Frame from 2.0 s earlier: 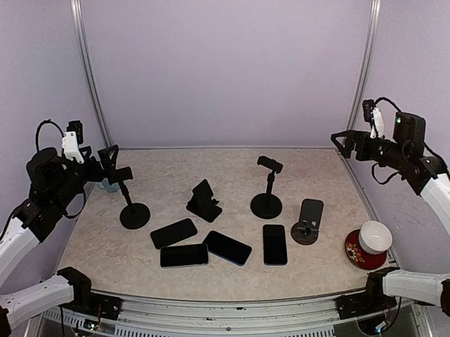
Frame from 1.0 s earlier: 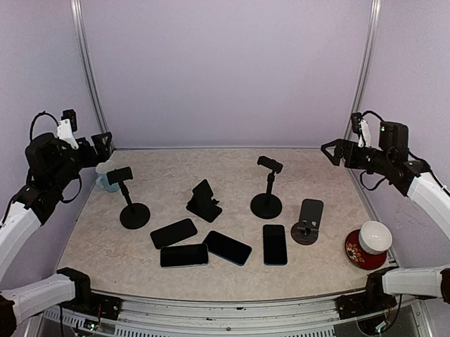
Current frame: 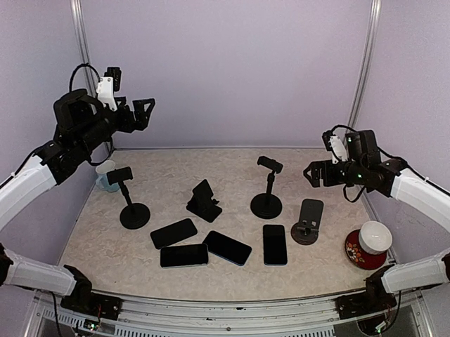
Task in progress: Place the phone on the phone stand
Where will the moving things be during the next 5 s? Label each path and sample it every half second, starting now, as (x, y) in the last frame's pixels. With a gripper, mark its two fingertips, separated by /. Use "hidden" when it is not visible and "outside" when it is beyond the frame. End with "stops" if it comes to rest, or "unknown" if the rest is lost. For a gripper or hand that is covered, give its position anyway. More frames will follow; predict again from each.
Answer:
grey phone stand with round base: (307, 222) (307, 222) (307, 222) (307, 222) (307, 222) (307, 222) (309, 214) (310, 203) (306, 197) (302, 190) (302, 193)
left gripper: (154, 100)/(126, 98) (162, 125)/(133, 116) stops
right gripper: (304, 173)/(308, 171) (298, 186)/(303, 179) (296, 193)/(302, 186) (298, 205)/(306, 196) (300, 207)/(309, 200) (301, 209)/(312, 204) (302, 204)/(313, 200) (303, 195)/(313, 191) (299, 187)/(307, 184) (296, 179)/(301, 176) (294, 179)/(299, 176)

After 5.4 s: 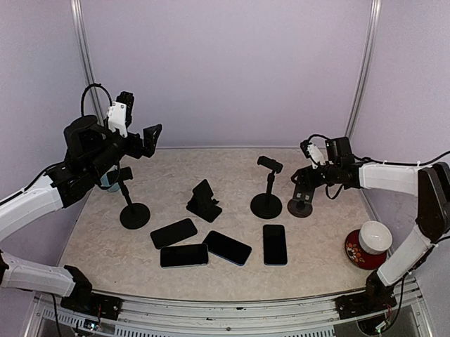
grey phone stand with round base: (302, 196) (302, 196) (302, 196) (302, 196) (302, 196) (302, 196) (303, 196) (308, 188) (318, 176) (318, 166) (320, 161)
right gripper: (292, 180)/(297, 176) (295, 175)/(298, 169) (280, 186)/(290, 179) (292, 194)/(295, 182) (291, 194)/(301, 188) (288, 191)/(305, 193) (291, 191)/(304, 193) (297, 184)/(307, 185) (309, 172)/(319, 172) (311, 162)/(319, 162) (313, 156)/(321, 156)

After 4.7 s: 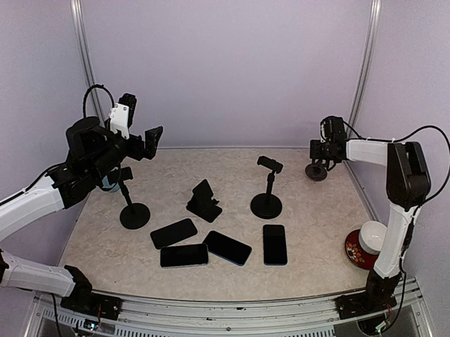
right gripper: (311, 157)/(320, 157) (315, 155)/(323, 155) (318, 152)/(326, 153) (320, 148)/(330, 149) (323, 144)/(333, 146) (314, 152)/(321, 148) (295, 169)/(296, 155) (288, 191)/(288, 177) (275, 211)/(275, 196) (267, 225)/(271, 210) (261, 236)/(284, 232)

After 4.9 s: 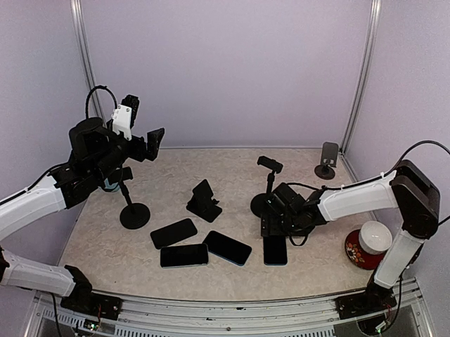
black phone with blue edge: (275, 244) (275, 244) (275, 244) (275, 244) (271, 244) (266, 239) (268, 216) (269, 187) (267, 171) (262, 164) (261, 166)
left gripper: (165, 128)/(134, 121) (165, 129)/(135, 121) (165, 129)/(135, 121) (165, 129)/(135, 121) (173, 134)/(142, 126) (183, 135)/(150, 127) (194, 155)/(164, 141) (215, 172)/(189, 156) (243, 194)/(221, 177) (255, 194)/(234, 179) (260, 189)/(246, 180)
right gripper: (262, 236)/(283, 231) (259, 237)/(287, 234) (257, 238)/(288, 235) (261, 237)/(286, 235) (256, 237)/(281, 234) (252, 231)/(276, 228) (253, 200)/(276, 198) (253, 166)/(278, 165) (251, 148)/(275, 148) (248, 141)/(271, 142) (247, 142)/(271, 143)

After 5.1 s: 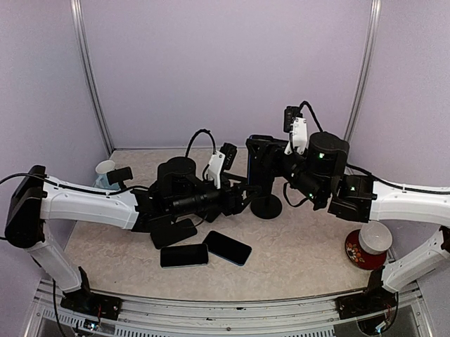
black phone with blue edge: (261, 166) (258, 168) (255, 170) (247, 175) (245, 181) (245, 183) (249, 180) (270, 160) (309, 130) (337, 123) (337, 128)
left gripper: (261, 189)/(247, 180) (257, 187)/(250, 183) (253, 189)/(249, 185) (243, 195)/(239, 191) (241, 200)/(236, 196) (240, 201)/(236, 197) (244, 202)/(226, 185) (230, 178)/(204, 161) (205, 155)/(178, 142) (197, 138)/(170, 127) (194, 148)/(168, 137)
right gripper: (247, 143)/(271, 143) (247, 144)/(270, 145) (242, 146)/(264, 146) (246, 139)/(256, 142) (234, 156)/(248, 155) (232, 161)/(247, 160) (237, 159)/(251, 158) (262, 137)/(275, 139) (304, 108)/(316, 112) (331, 106)/(342, 110) (329, 116)/(341, 119)

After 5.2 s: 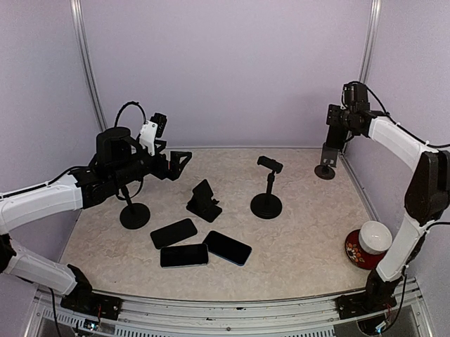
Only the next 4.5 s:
black phone with blue edge: (337, 131) (334, 134) (333, 142) (332, 149) stops
right gripper: (328, 121)/(341, 123) (325, 125)/(338, 127) (324, 132)/(337, 134) (323, 138)/(336, 140) (322, 138)/(336, 140) (321, 139)/(336, 140) (320, 138)/(337, 140) (318, 137)/(337, 140) (317, 136)/(337, 138) (320, 128)/(335, 129)

